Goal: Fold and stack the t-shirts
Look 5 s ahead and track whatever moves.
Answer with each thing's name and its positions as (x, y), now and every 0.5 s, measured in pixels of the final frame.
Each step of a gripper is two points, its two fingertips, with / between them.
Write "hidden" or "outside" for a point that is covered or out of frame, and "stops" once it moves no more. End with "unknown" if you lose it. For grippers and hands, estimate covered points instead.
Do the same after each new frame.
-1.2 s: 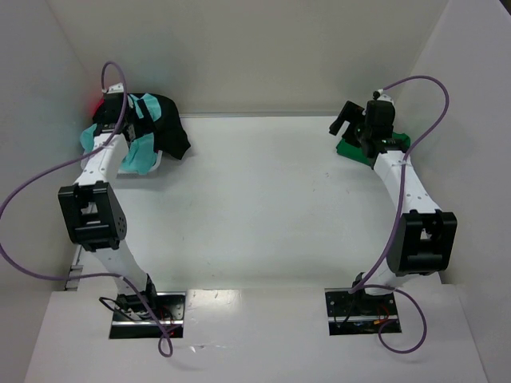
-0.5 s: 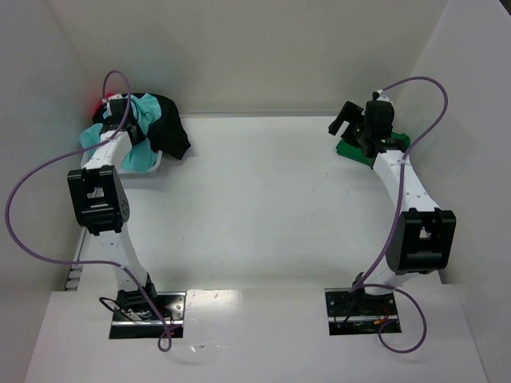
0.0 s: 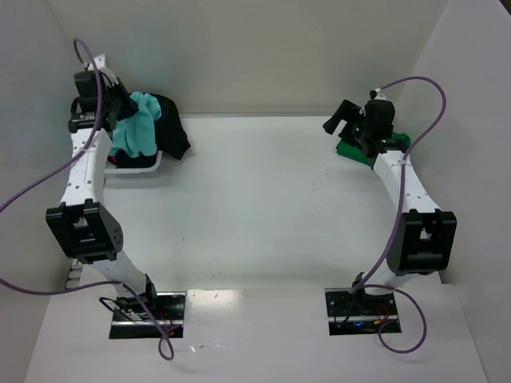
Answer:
teal t-shirt: (133, 128) (202, 142) (258, 186) (261, 193) (253, 187) (246, 179) (259, 177) (285, 178) (290, 204) (287, 211) (274, 191)
robot's left gripper: (137, 104)/(137, 104) (235, 99)/(235, 99) (236, 159)/(236, 159) (241, 157)/(241, 157) (241, 150)/(241, 150) (238, 147)/(238, 147) (220, 138)/(220, 138) (190, 156)/(190, 156) (209, 162)/(209, 162) (241, 181)/(253, 184) (264, 202)/(280, 207)
robot's right gripper: (325, 125)/(347, 136) (322, 125)/(343, 135) (320, 147)/(340, 158) (274, 176)/(295, 179) (244, 197)/(266, 194) (258, 186)/(268, 184) (272, 162)/(272, 162) (308, 132)/(308, 132) (298, 137)/(298, 137) (265, 148)/(265, 148) (272, 134)/(272, 134)

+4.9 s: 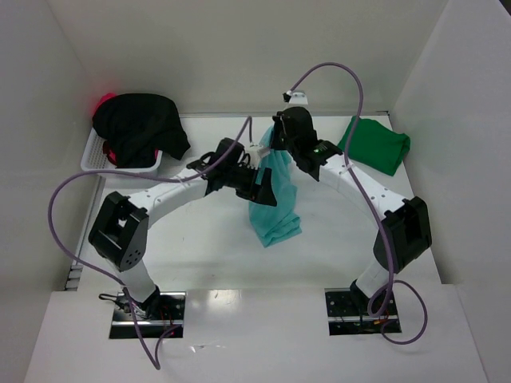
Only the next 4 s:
teal t-shirt: (274, 191) (273, 186) (258, 148) (258, 158) (259, 199) stops
robot's left gripper: (261, 199)/(277, 204) (261, 199)/(261, 199) (223, 137)/(223, 137) (195, 130)/(195, 130) (213, 167)/(213, 167) (200, 153)/(221, 151) (222, 186)/(241, 188) (220, 203)/(237, 203) (217, 208)/(232, 208)
robot's right gripper: (271, 134)/(271, 134) (276, 132)/(276, 132) (306, 108)/(306, 108) (328, 118)/(328, 118) (301, 169)/(301, 169) (296, 153)/(319, 160) (304, 163)/(327, 172) (302, 172)/(324, 181) (301, 173)/(323, 181)

